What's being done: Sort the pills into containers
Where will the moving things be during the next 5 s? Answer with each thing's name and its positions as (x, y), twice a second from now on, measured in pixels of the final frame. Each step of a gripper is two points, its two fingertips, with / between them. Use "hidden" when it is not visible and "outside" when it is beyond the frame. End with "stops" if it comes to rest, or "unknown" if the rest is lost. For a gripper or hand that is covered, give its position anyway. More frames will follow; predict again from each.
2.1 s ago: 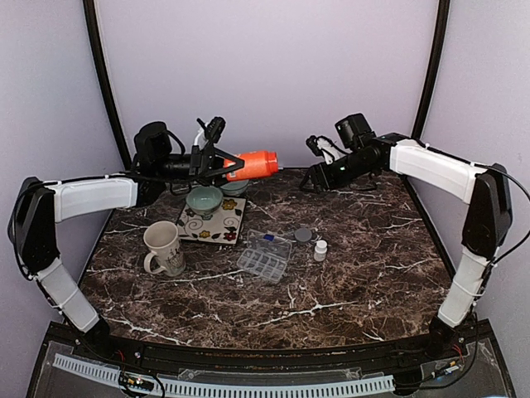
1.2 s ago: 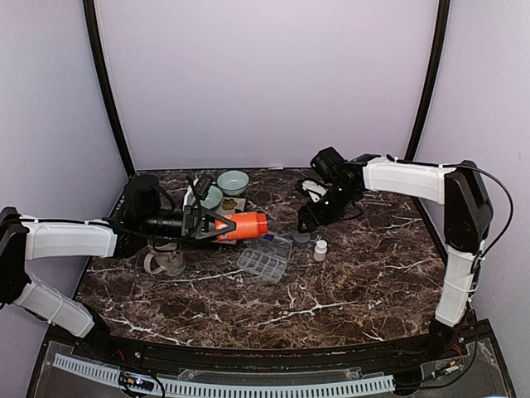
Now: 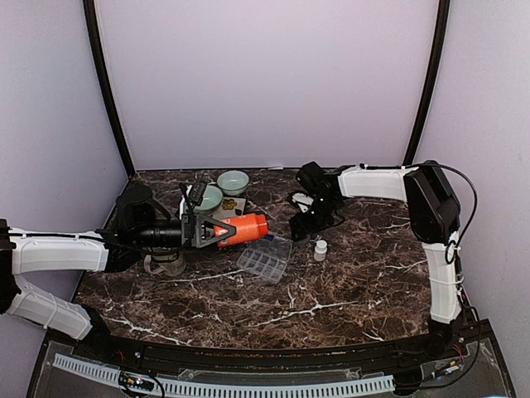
orange pill bottle: (240, 230) (240, 230) (239, 232) (232, 246) (232, 258) (232, 262) (237, 266) (238, 268) (238, 271) stops
robot's left gripper: (234, 234)/(236, 231) (234, 234)/(236, 232) (233, 236)/(234, 234) (225, 249)/(228, 247) (223, 262)/(229, 261) (224, 267)/(230, 266) (230, 271)/(236, 269) (231, 273)/(238, 271) stops
robot's right gripper: (294, 240)/(312, 232) (294, 244)/(311, 235) (296, 242)/(308, 235) (295, 240)/(307, 234) (296, 231)/(309, 225) (297, 227)/(310, 223) (298, 224)/(312, 220) (300, 219)/(314, 215) stops

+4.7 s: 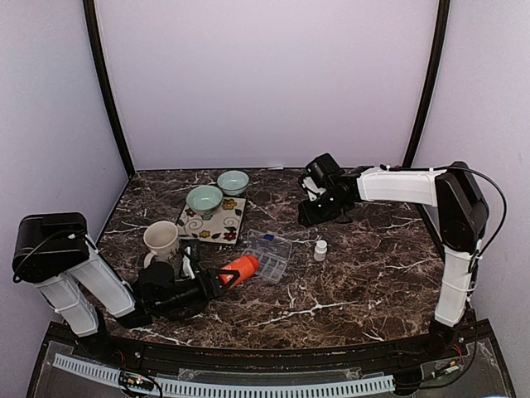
orange pill bottle: (238, 272) (240, 273) (242, 273) (243, 273) (243, 272) (243, 270) (242, 268) (241, 265) (238, 254) (236, 227) (240, 200)
robot's left gripper: (230, 276)/(239, 273) (234, 276)/(243, 273) (234, 278)/(244, 275) (235, 278)/(245, 275) (235, 276)/(246, 273) (235, 276)/(246, 273) (234, 275)/(244, 271) (235, 273)/(244, 270) (230, 262)/(237, 260) (225, 235)/(231, 235) (238, 204)/(240, 201)
robot's right gripper: (302, 220)/(315, 216) (302, 222)/(316, 218) (303, 222)/(316, 218) (303, 222)/(317, 219) (303, 223)/(317, 219) (303, 221)/(317, 217) (303, 220)/(317, 217) (303, 219)/(317, 216) (303, 213)/(317, 210) (305, 198)/(319, 196) (309, 179)/(324, 177)

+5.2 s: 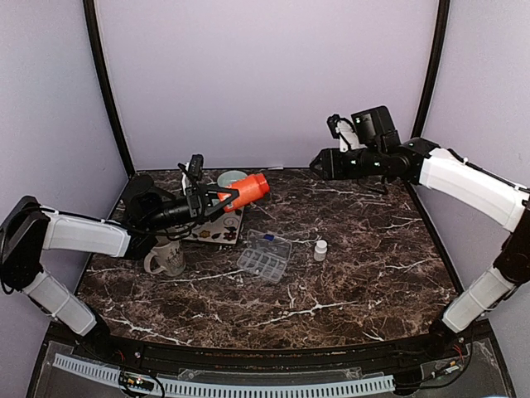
orange pill bottle: (243, 192) (246, 187) (249, 181) (252, 176) (254, 172) (255, 171) (255, 172) (255, 170) (255, 164) (254, 159) (254, 154)
gray bottle cap: hidden hidden hidden (296, 157) (289, 160) (286, 162) (284, 163) (281, 162) (280, 156) (279, 151) (278, 147)
robot's left gripper: (238, 197)/(238, 192) (242, 185)/(237, 180) (248, 183)/(242, 177) (251, 181)/(244, 174) (254, 180)/(247, 173) (256, 177)/(247, 170) (255, 177)/(247, 170) (257, 176)/(248, 169) (257, 171)/(249, 164) (257, 162)/(250, 158) (255, 159)/(250, 157)
robot's right gripper: (313, 166)/(328, 166) (306, 149)/(318, 151) (296, 149)/(304, 152) (293, 157)/(298, 160) (287, 159)/(291, 162) (282, 162)/(287, 165) (282, 161)/(285, 165) (277, 162)/(281, 166) (274, 156)/(279, 160) (272, 146)/(278, 153) (272, 144)/(277, 154)

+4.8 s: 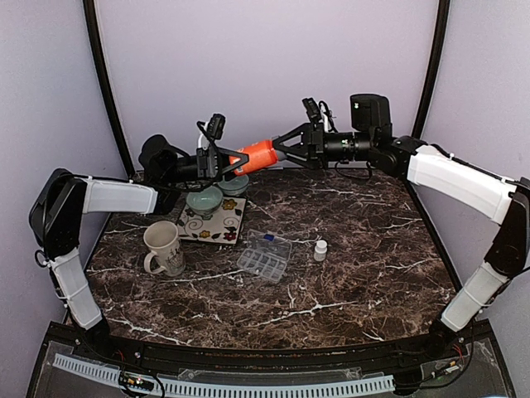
orange pill bottle: (254, 157) (253, 151) (253, 142) (255, 136) (257, 138) (257, 144) (259, 152) (260, 153) (259, 149) (259, 153) (251, 149)
gray bottle cap: (278, 148) (277, 145) (277, 136) (280, 131) (281, 134) (281, 138) (281, 147) (280, 147) (279, 141) (280, 145) (273, 140)
robot's left gripper: (256, 161)/(250, 159) (253, 154)/(250, 154) (250, 144)/(250, 147) (252, 136)/(253, 140) (252, 138)/(256, 147) (251, 142)/(259, 155) (251, 148)/(262, 166) (250, 154)/(263, 171) (249, 146)/(264, 160) (249, 153)/(264, 165) (240, 149)/(254, 159)
robot's right gripper: (272, 146)/(278, 154) (271, 140)/(276, 151) (270, 131)/(274, 144) (273, 124)/(275, 139) (273, 127)/(275, 144) (272, 131)/(274, 148) (272, 139)/(275, 156) (270, 144)/(274, 161) (270, 131)/(274, 146) (262, 140)/(269, 158) (264, 145)/(273, 163)

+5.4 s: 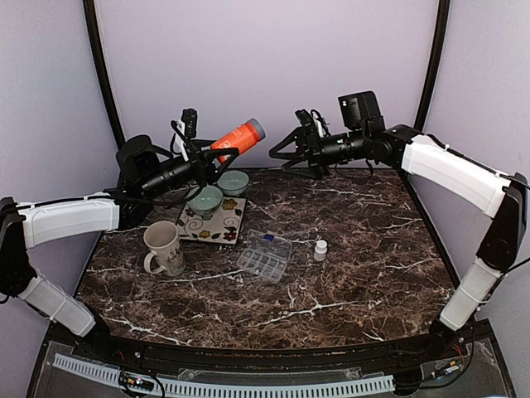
orange pill bottle: (236, 141) (241, 153) (242, 159) (240, 163) (243, 166) (244, 167) (245, 164) (246, 155) (253, 157) (253, 159) (261, 164)
gray bottle cap: (256, 129) (263, 145) (265, 153) (264, 159) (267, 164) (268, 165) (269, 162) (271, 154) (278, 153) (278, 154) (285, 160)
robot's left gripper: (227, 142)/(237, 149) (238, 153)/(235, 152) (240, 160)/(231, 154) (242, 169)/(232, 160) (245, 172)/(236, 163) (247, 173)/(238, 163) (248, 170)/(238, 162) (249, 157)/(242, 156) (250, 155)/(253, 165) (248, 156)/(255, 170) (253, 161)/(258, 172)
robot's right gripper: (270, 154)/(282, 168) (287, 158)/(299, 158) (286, 159)/(298, 152) (268, 170)/(278, 159) (264, 169)/(275, 158) (262, 170)/(269, 164) (262, 166)/(269, 163) (264, 152)/(270, 159) (270, 148)/(273, 160) (270, 149)/(271, 162) (259, 154)/(262, 172)

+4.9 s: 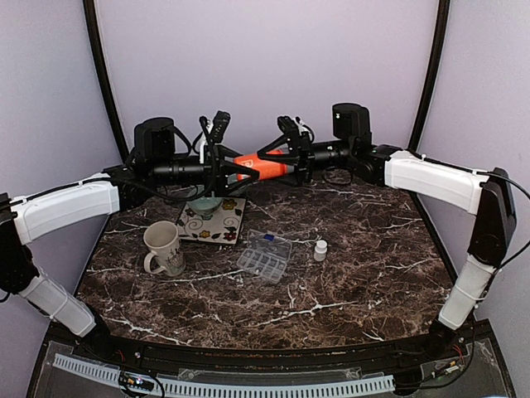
orange pill bottle: (263, 165) (246, 156) (246, 158) (243, 158) (243, 161) (243, 164) (244, 166) (244, 164) (243, 155) (247, 158) (252, 157)
gray bottle cap: (287, 161) (270, 150) (268, 154) (266, 153) (266, 158) (267, 162) (268, 165) (268, 163) (269, 154) (272, 155) (277, 152)
robot's left gripper: (254, 162)/(258, 173) (241, 155)/(244, 163) (240, 161)/(243, 166) (241, 159)/(236, 156) (245, 168)/(237, 159) (245, 171)/(237, 161) (248, 173)/(239, 163) (247, 168)/(238, 162) (246, 157)/(239, 157) (246, 154)/(246, 162) (246, 153)/(253, 171)
robot's right gripper: (259, 155)/(262, 173) (267, 151)/(273, 166) (274, 160)/(282, 172) (285, 162)/(297, 158) (274, 161)/(287, 149) (266, 170)/(279, 157) (263, 168)/(272, 158) (263, 163)/(268, 159) (263, 150)/(267, 153) (266, 147)/(269, 156) (269, 145)/(270, 156)

